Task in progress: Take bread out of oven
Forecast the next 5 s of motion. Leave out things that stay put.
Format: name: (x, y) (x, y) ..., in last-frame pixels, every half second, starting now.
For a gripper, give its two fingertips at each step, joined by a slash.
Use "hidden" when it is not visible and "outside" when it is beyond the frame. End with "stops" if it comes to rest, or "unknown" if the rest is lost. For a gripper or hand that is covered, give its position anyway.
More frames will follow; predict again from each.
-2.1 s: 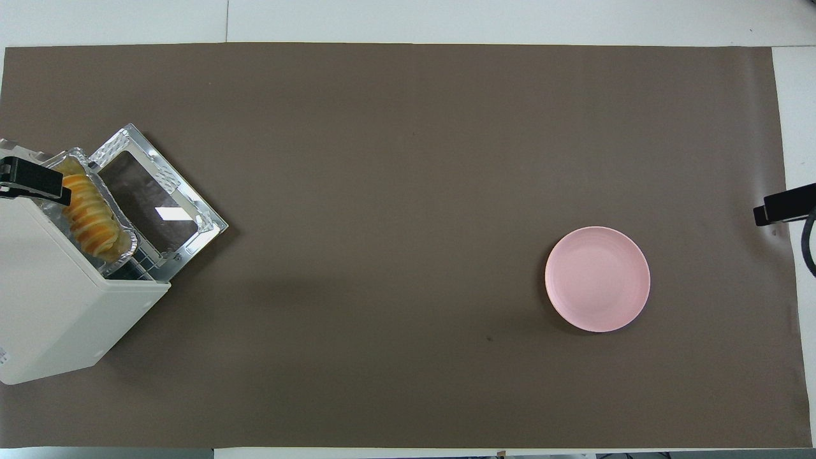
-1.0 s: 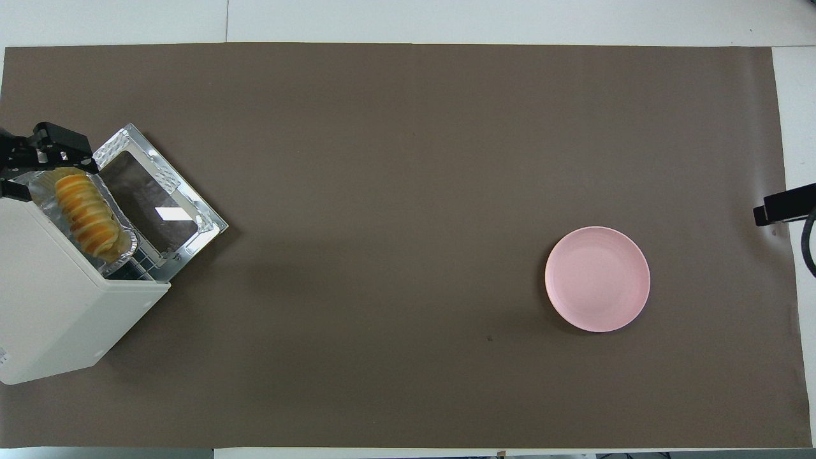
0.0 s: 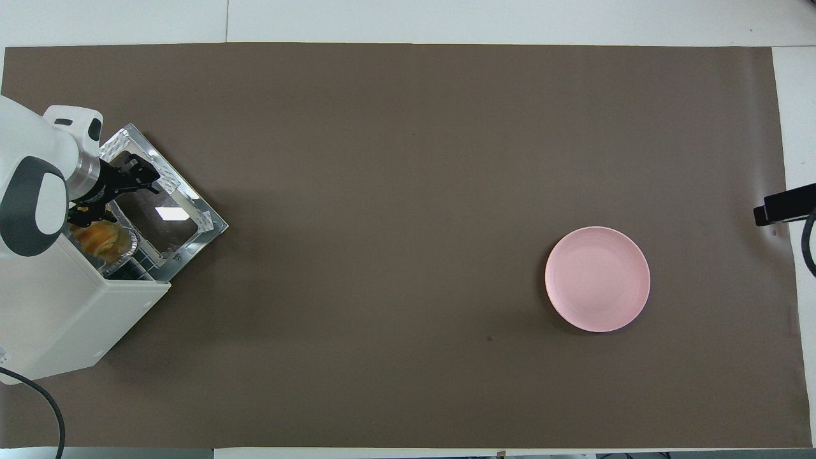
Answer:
aluminium foil tray: (89, 212) (98, 209) (215, 160) (288, 170) (337, 190) (351, 199) (352, 203) (352, 204) stops
golden ridged bread: (90, 214) (98, 212) hidden hidden hidden hidden (356, 201) (356, 201) (356, 201) (359, 201) (363, 201)
robot's left gripper: (150, 186)/(110, 214) (137, 209)/(124, 217) (239, 172)/(238, 172) (364, 198)/(364, 198) (381, 212)/(380, 212) (384, 216)/(379, 217) (360, 176)/(316, 186) (144, 159)/(83, 177) (91, 210)/(22, 228) (90, 225)/(19, 240) (89, 227)/(19, 240)
robot's right gripper: outside/(762, 216) outside/(762, 216) outside/(762, 216) outside/(762, 216) outside/(770, 228) outside/(769, 235) (736, 220)/(665, 225) (516, 221)/(459, 215) (424, 211)/(378, 201) (419, 200)/(376, 190) (402, 199)/(392, 198)

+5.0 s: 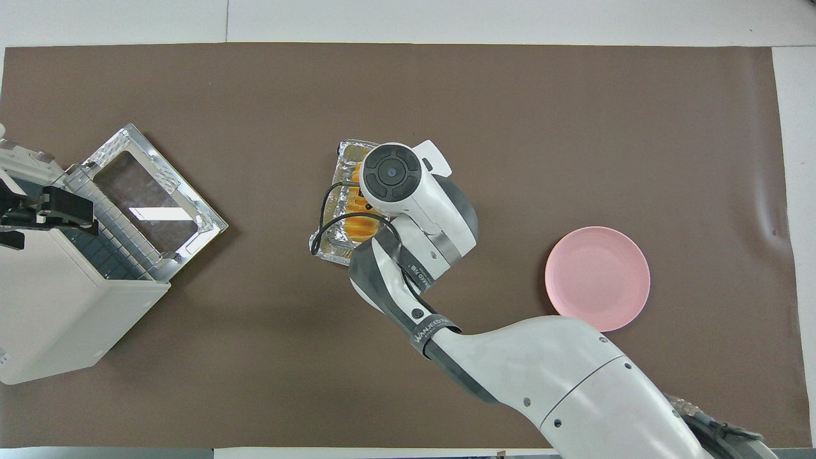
aluminium foil tray: (358, 205) (402, 187) (542, 135) (577, 130) stops
golden ridged bread: (363, 201) (408, 184) (541, 135) (571, 131) (575, 133) (575, 133) (581, 136) (595, 150) (595, 235) (591, 284) (593, 287)
robot's right gripper: (402, 199)/(392, 198) (443, 176)/(442, 176) (566, 124)/(565, 124) (605, 115)/(604, 116) (619, 117)/(587, 122) (593, 123)/(556, 131) (581, 128)/(566, 132) (601, 145)/(596, 146) (599, 229)/(593, 230) (591, 283)/(585, 283) (607, 285)/(581, 289)

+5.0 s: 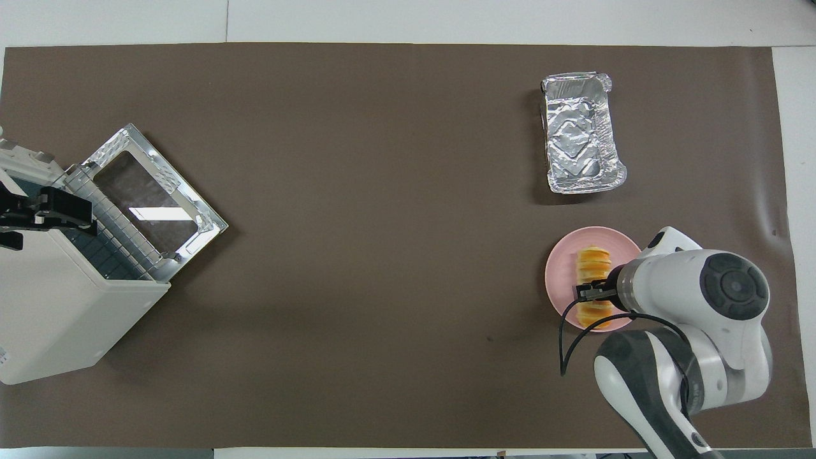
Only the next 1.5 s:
robot's right gripper: (607, 285)/(581, 289) (705, 239)/(644, 251) (799, 225)/(727, 238) (796, 219)/(725, 232)

